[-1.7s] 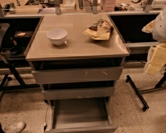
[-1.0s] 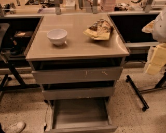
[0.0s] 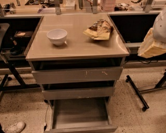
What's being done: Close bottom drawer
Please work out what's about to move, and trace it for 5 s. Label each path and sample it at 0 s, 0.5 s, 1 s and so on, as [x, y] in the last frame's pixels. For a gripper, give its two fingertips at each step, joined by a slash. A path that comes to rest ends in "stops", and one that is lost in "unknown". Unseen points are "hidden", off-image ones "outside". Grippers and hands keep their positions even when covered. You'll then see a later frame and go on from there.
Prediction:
robot gripper with yellow fingers: [138, 52]/[139, 55] [136, 58]/[137, 62] [129, 75]/[129, 79] [124, 93]/[125, 97] [120, 105]/[120, 109] [115, 113]/[115, 118] [110, 122]/[110, 127] [110, 123]/[110, 127] [108, 124]/[108, 128] [104, 126]/[104, 129] [103, 128]/[103, 131]

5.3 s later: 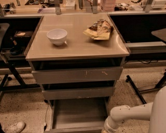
gray wooden drawer: [81, 116] [81, 116] [81, 116] [81, 116] [81, 116] [81, 116] [81, 116] [81, 114] [80, 110] [80, 107] [80, 106]
robot gripper with yellow fingers: [102, 130]/[103, 132] [102, 132]/[102, 132] [100, 132]/[100, 132] [99, 132]/[99, 132] [99, 132]/[99, 132] [99, 130]/[99, 132] [99, 130]/[99, 132] [99, 128]/[99, 132] [100, 122]/[99, 132] [100, 123]/[99, 132] [100, 125]/[99, 132]

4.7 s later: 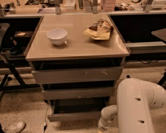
gray wooden drawer: [80, 106] [80, 106] [80, 106] [80, 106] [80, 106] [80, 106] [80, 106] [80, 106] [80, 102] [79, 99] [79, 99]
robot gripper with yellow fingers: [100, 123]/[99, 132] [100, 126]/[99, 132] [99, 129]/[99, 132] [99, 125]/[99, 128] [98, 120]/[98, 123] [96, 116]/[96, 119] [96, 116]/[96, 119] [96, 116]/[96, 120] [97, 112]/[96, 124] [98, 108]/[95, 128] [100, 106]/[98, 126]

